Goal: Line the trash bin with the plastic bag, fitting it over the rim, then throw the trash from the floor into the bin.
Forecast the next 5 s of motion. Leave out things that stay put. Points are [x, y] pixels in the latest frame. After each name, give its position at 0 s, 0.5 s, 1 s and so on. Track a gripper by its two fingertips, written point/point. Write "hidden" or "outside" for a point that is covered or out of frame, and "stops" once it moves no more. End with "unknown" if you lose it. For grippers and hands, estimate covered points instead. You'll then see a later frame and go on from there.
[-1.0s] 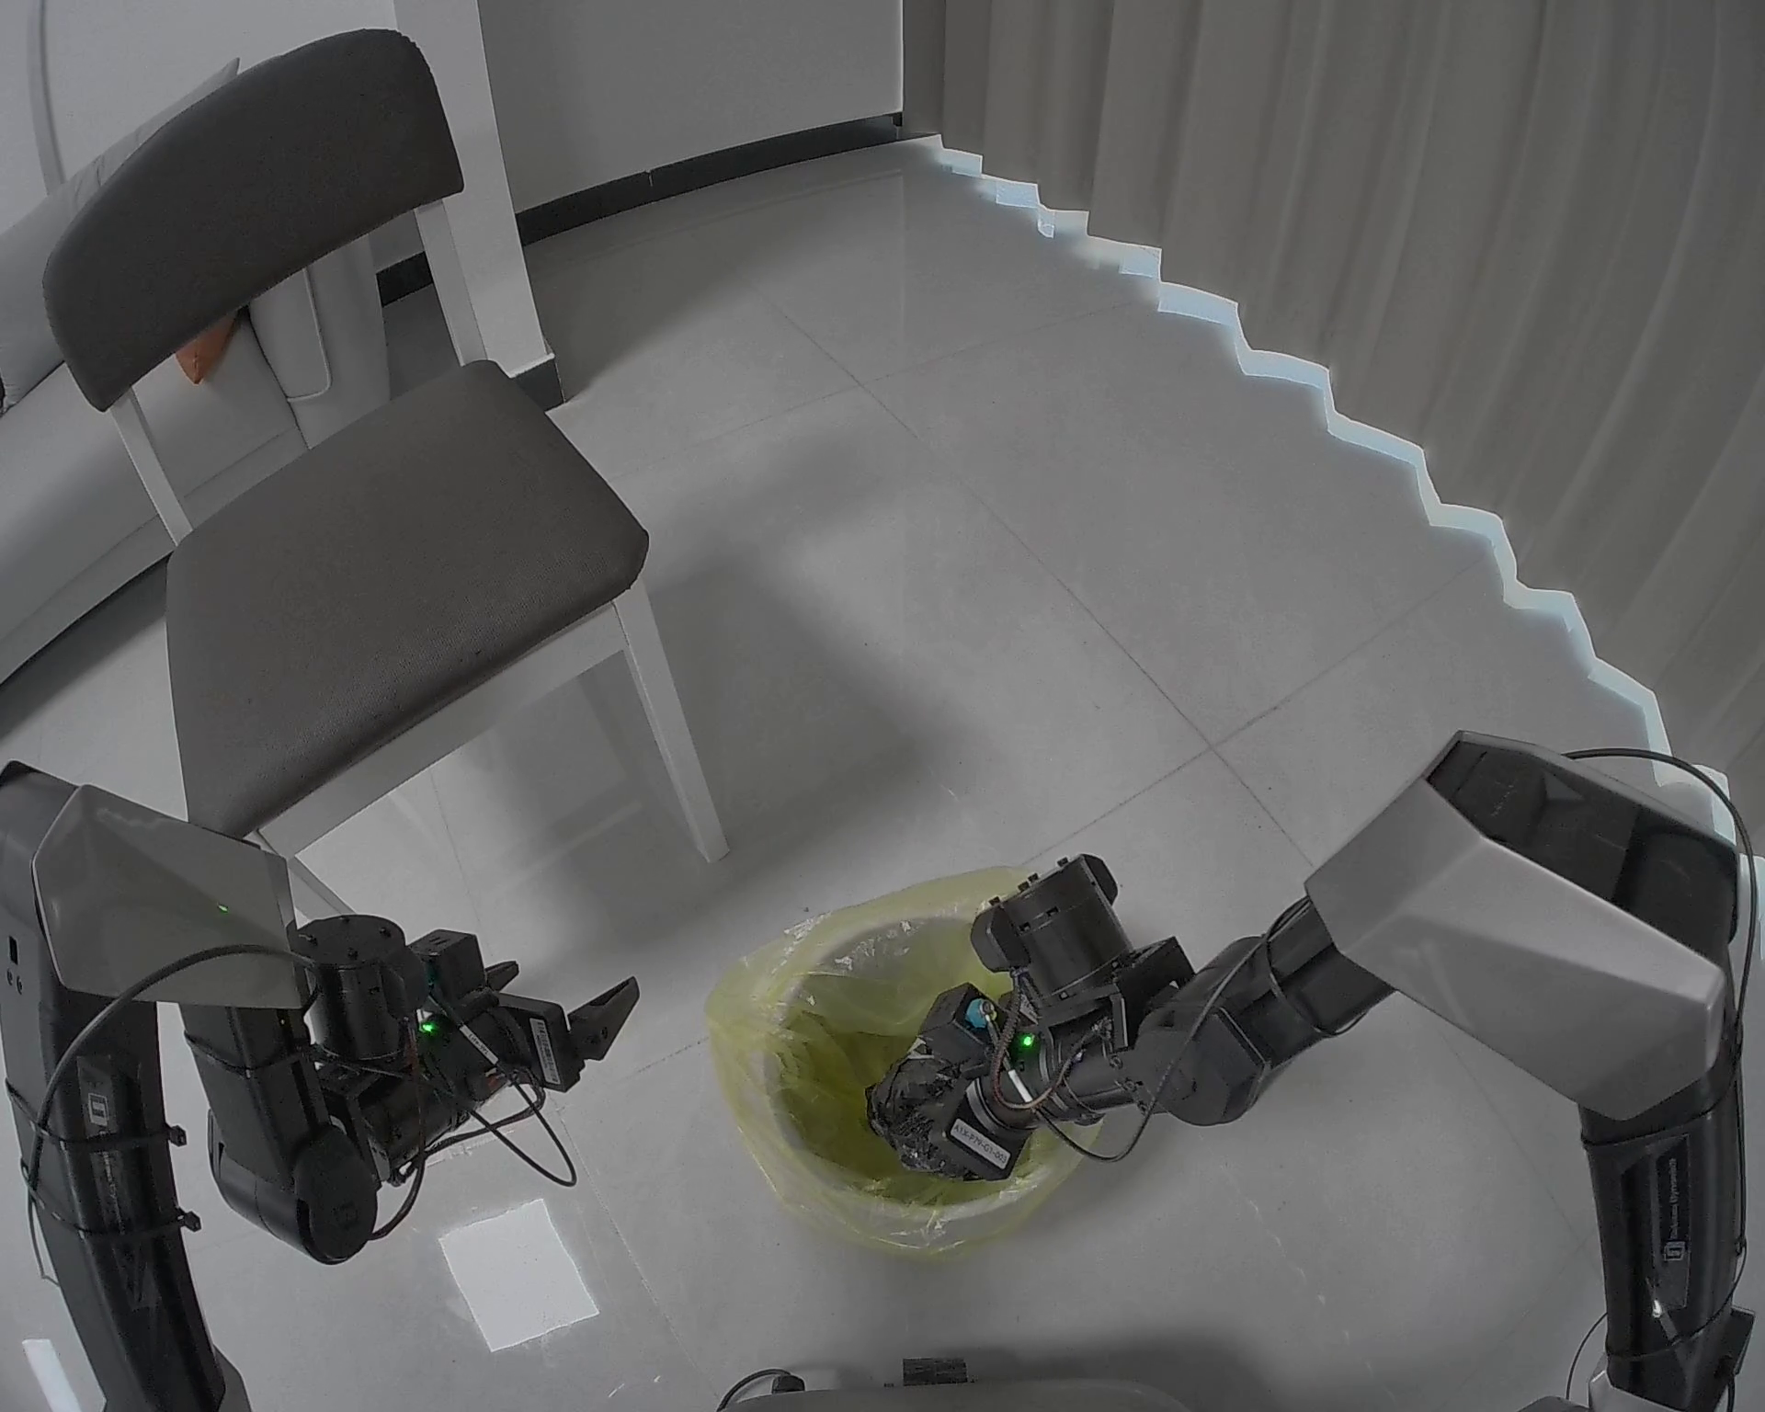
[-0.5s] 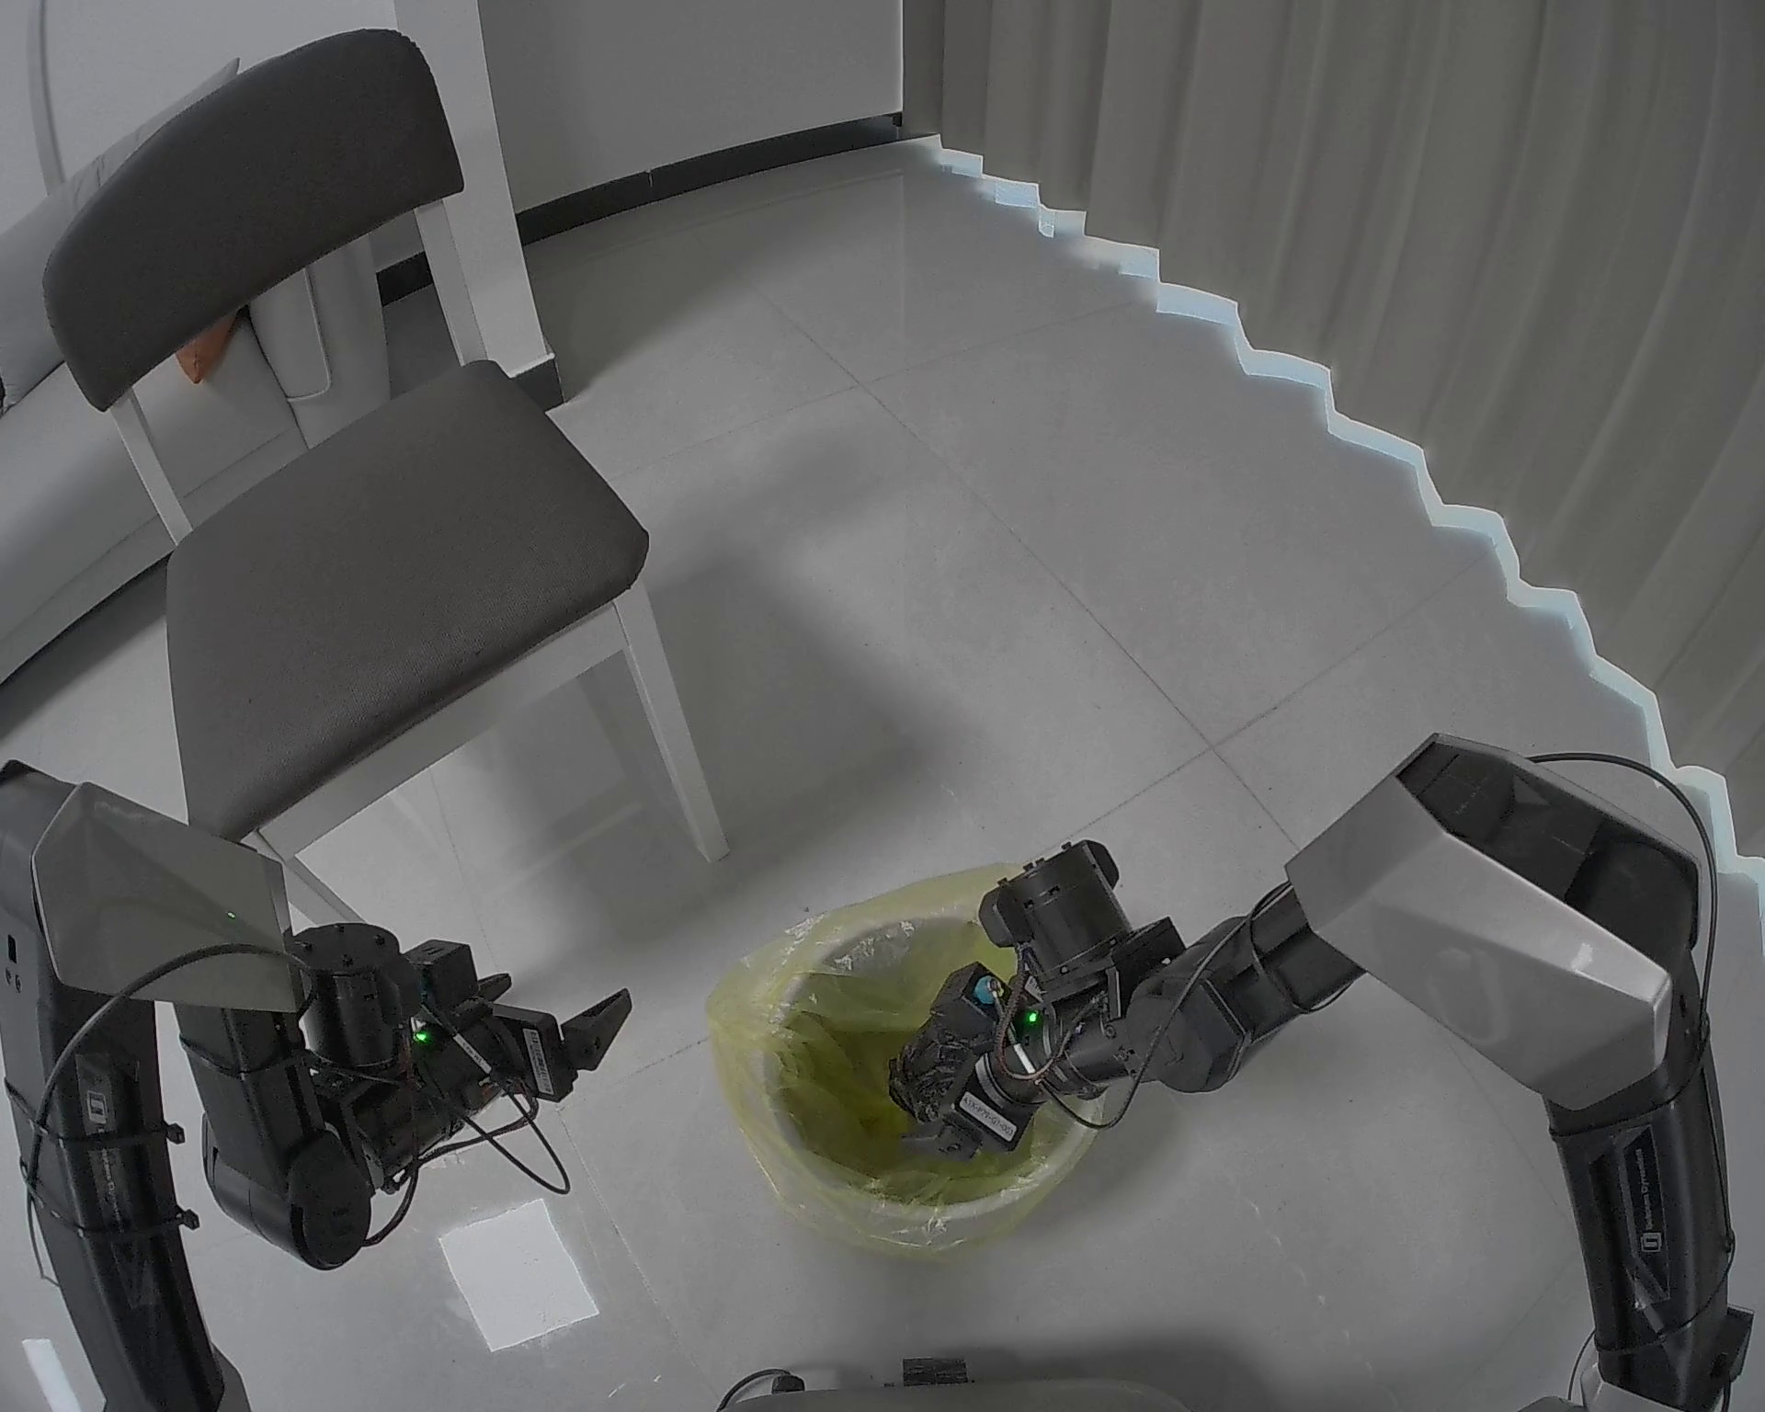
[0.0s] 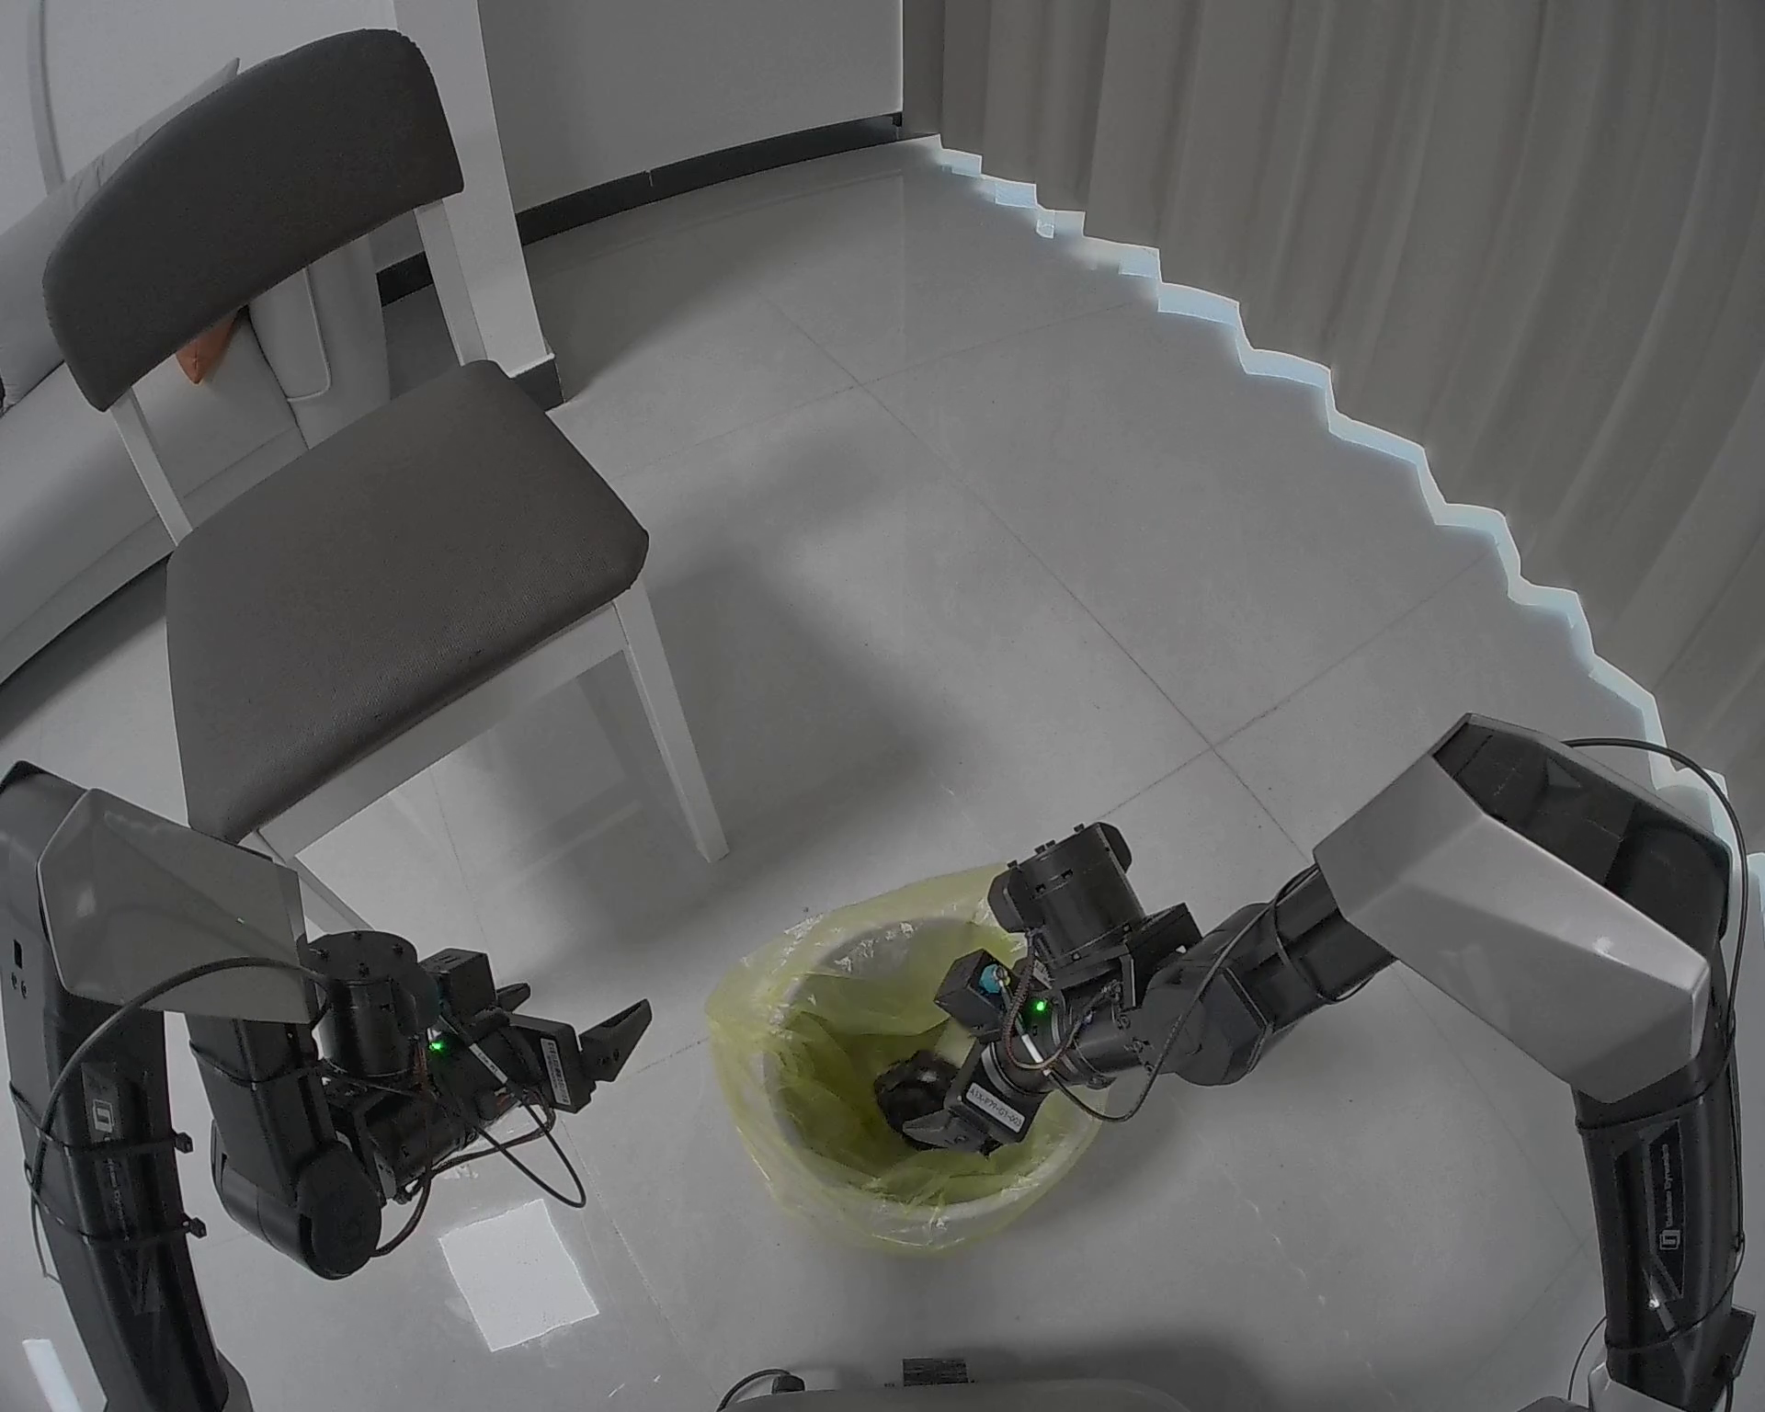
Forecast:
robot's left gripper: [533, 999]/[648, 1021] [545, 1003]/[660, 1026] [605, 990]/[716, 1012] [660, 1012]/[766, 1038] [658, 999]/[765, 1027] [614, 993]/[722, 1018] [528, 926]/[638, 941] [413, 847]/[532, 857] [260, 857]/[376, 878] [106, 1035]/[203, 1110] [93, 1178]/[221, 1246]
robot's right gripper: [912, 1126]/[976, 1014] [938, 1094]/[1002, 978] [1079, 956]/[1160, 869] [1089, 945]/[1168, 868] [1069, 985]/[1143, 911] [1116, 993]/[1189, 922] [1246, 860]/[1329, 793] [1459, 689]/[1558, 637] [1719, 772]/outside [1749, 1076]/outside [1677, 1170]/[1763, 1099]

